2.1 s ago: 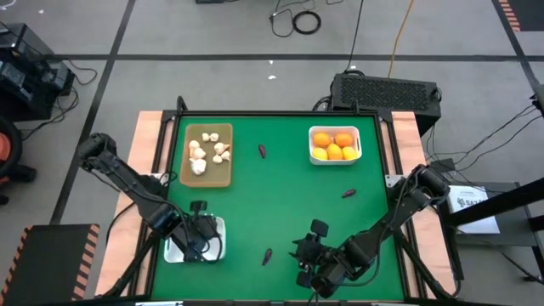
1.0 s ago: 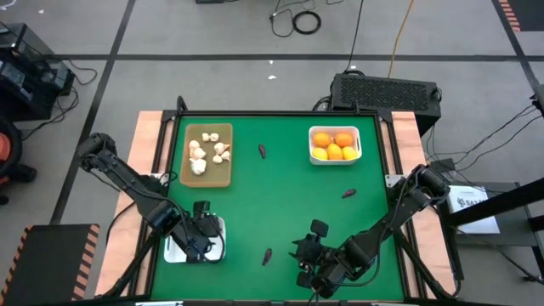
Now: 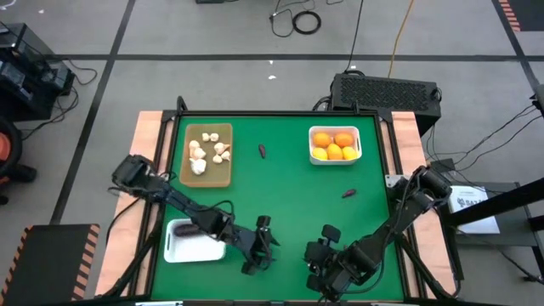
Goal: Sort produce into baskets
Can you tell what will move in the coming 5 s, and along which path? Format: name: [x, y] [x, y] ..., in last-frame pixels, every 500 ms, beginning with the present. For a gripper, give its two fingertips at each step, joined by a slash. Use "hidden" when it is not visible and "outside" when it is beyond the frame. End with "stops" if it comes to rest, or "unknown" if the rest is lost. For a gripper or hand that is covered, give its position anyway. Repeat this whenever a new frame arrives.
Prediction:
robot's left gripper: [280, 246]/[276, 261] [274, 241]/[272, 254] [271, 246]/[271, 260] [269, 244]/[270, 257] [267, 246]/[267, 256] [264, 247]/[263, 256] [262, 250]/[261, 260] [261, 248]/[260, 260] [257, 254]/[257, 258] [256, 255]/[255, 256] [255, 253]/[254, 263]
robot's right gripper: [304, 259]/[307, 250] [315, 263]/[318, 255] [314, 262]/[317, 253] stops

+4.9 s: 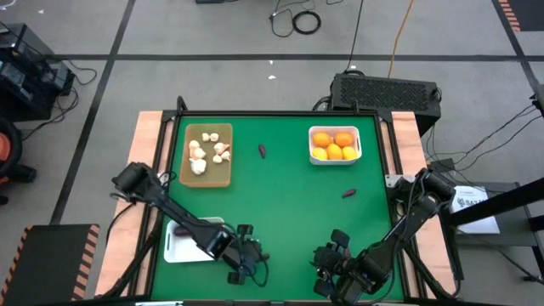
small dark eggplant: [262, 258] [262, 258] hidden hidden hidden hidden hidden hidden [203, 247] stops
robot's left gripper: [255, 254]/[254, 263] [256, 253]/[255, 264] [256, 254]/[255, 260] [249, 257]/[249, 259] [208, 233]/[208, 235] [199, 233]/[200, 237] [230, 238]/[229, 246] [283, 252]/[281, 260] [314, 239]/[312, 247] [345, 243]/[341, 250] [351, 248]/[344, 257]
robot's right gripper: [310, 261]/[314, 252] [310, 261]/[314, 252] [310, 261]/[314, 252] [310, 261]/[313, 253] [309, 260]/[313, 251] [310, 260]/[313, 251] [308, 262]/[311, 253] [312, 260]/[313, 251] [339, 232]/[339, 229] [361, 250]/[361, 250] [362, 258]/[362, 258]

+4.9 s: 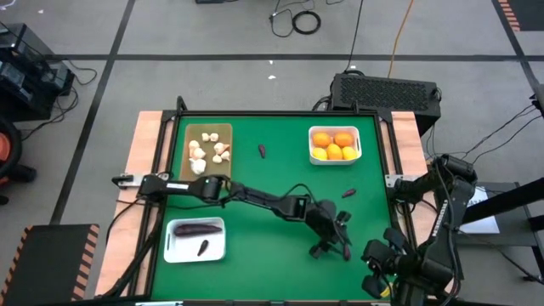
small purple eggplant: [346, 252] [346, 252] [346, 252] [347, 252] [349, 253] [343, 253] [330, 251] hidden hidden hidden hidden
robot's left gripper: [351, 247]/[344, 256] [351, 244]/[344, 254] [348, 244]/[341, 253] [347, 245]/[342, 252] [346, 247]/[344, 249] [344, 247]/[343, 249] [312, 247]/[311, 248] [272, 231]/[271, 233] [228, 220]/[228, 222] [198, 225]/[198, 226] [203, 229]/[203, 235]
robot's right gripper: [362, 258]/[362, 258] [356, 262]/[356, 262] [354, 266]/[354, 266] [354, 266]/[354, 266] [353, 265]/[353, 265] [348, 268]/[348, 268] [339, 276]/[339, 276] [335, 276]/[335, 276] [332, 274]/[332, 274] [322, 262]/[322, 262] [313, 251]/[313, 251]

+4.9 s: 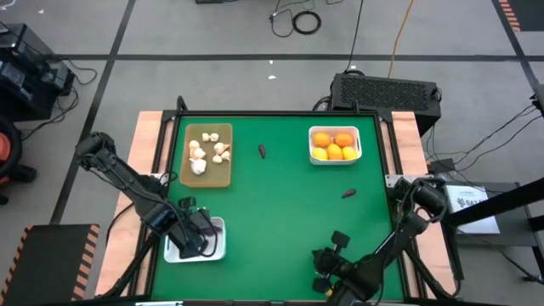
small purple eggplant: [348, 194] [348, 194] [348, 194] [348, 194] [348, 194] [348, 194] [348, 194] [349, 193] [343, 198] [339, 201] hidden
robot's left gripper: [201, 229]/[201, 233] [228, 227]/[228, 235] [297, 209]/[298, 217] [336, 196]/[337, 203] [344, 192]/[347, 205] [344, 191]/[349, 204] [343, 192]/[347, 205] [342, 195]/[344, 201] [341, 198]/[342, 201] [317, 205]/[316, 207] [248, 213]/[247, 216]
robot's right gripper: [314, 252]/[314, 252] [317, 246]/[317, 246] [345, 229]/[345, 229] [359, 222]/[359, 222] [363, 219]/[363, 219] [362, 221]/[362, 221] [361, 223]/[361, 223] [356, 231]/[356, 231] [350, 243]/[350, 243] [349, 246]/[349, 246] [338, 244]/[338, 244]

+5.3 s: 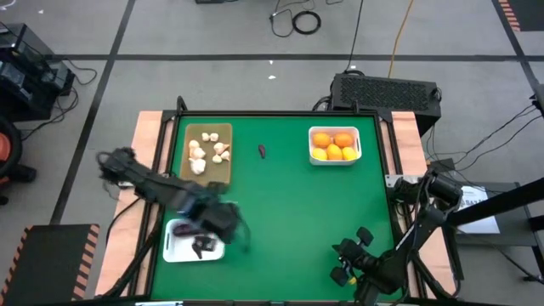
robot's left gripper: [221, 217]/[220, 220] [189, 230]/[189, 233] [185, 228]/[184, 232] [221, 230]/[220, 238] [264, 169]/[266, 175] [257, 143]/[262, 144] [261, 153]/[266, 154] [263, 153]/[268, 155] [271, 148]/[273, 154] [271, 145]/[270, 152] [270, 140]/[269, 149]
robot's right gripper: [333, 246]/[333, 246] [328, 244]/[328, 244] [326, 241]/[326, 241] [325, 240]/[325, 240] [323, 240]/[323, 240] [323, 241]/[323, 241] [325, 245]/[325, 245] stops

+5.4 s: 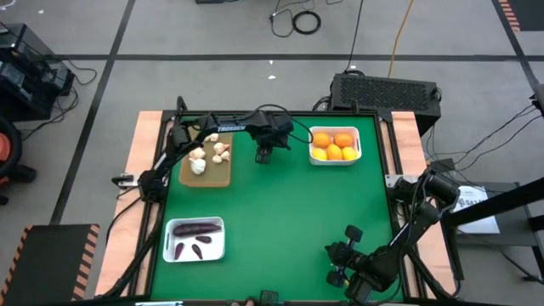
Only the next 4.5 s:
robot's left gripper: [267, 142]/[266, 150] [267, 143]/[266, 148] [259, 156]/[260, 159] [230, 186]/[230, 191] [202, 232]/[202, 237] [205, 232]/[205, 237] [208, 223]/[207, 234] [233, 216]/[232, 228] [255, 185]/[253, 198] [227, 155]/[227, 168]
robot's right gripper: [326, 247]/[326, 247] [326, 246]/[326, 246] [326, 247]/[326, 247] [324, 246]/[324, 246] [308, 240]/[308, 240] [288, 238]/[288, 238] [285, 230]/[285, 230] [283, 222]/[283, 222] [295, 202]/[295, 202] [315, 183]/[315, 183]

